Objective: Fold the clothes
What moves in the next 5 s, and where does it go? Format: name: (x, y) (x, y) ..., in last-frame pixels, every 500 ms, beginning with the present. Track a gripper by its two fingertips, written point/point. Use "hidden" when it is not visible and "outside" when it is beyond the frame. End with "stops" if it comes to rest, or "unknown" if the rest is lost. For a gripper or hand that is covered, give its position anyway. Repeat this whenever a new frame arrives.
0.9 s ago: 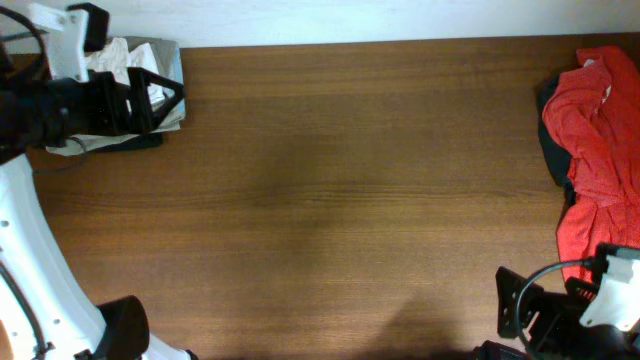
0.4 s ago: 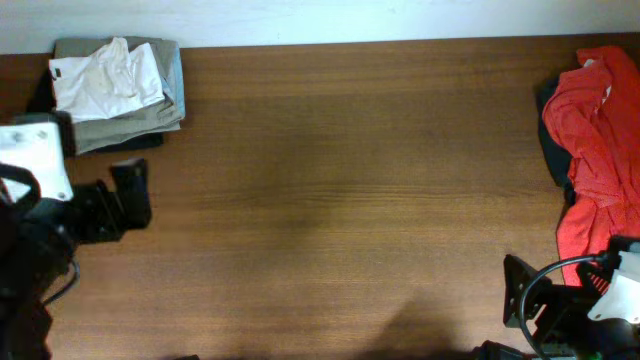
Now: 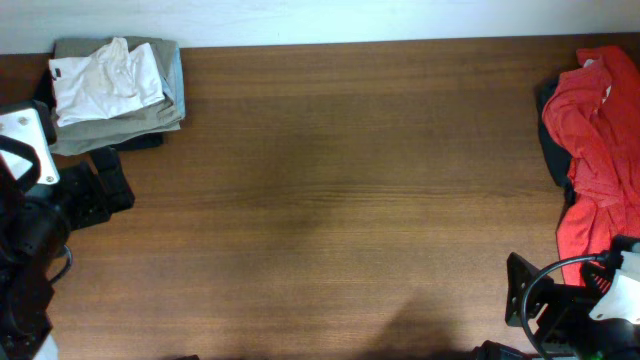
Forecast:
robot's left gripper: (40, 183)/(118, 161) (39, 183)/(117, 161) (40, 184)/(118, 161) (40, 184)/(118, 161) (40, 184)/(118, 161) (46, 184)/(123, 162) (136, 233)/(192, 224) (160, 229)/(214, 228) stops
robot's right gripper: (513, 252)/(584, 261) (512, 238)/(584, 240) (430, 225)/(481, 210) (439, 221)/(491, 212) stops

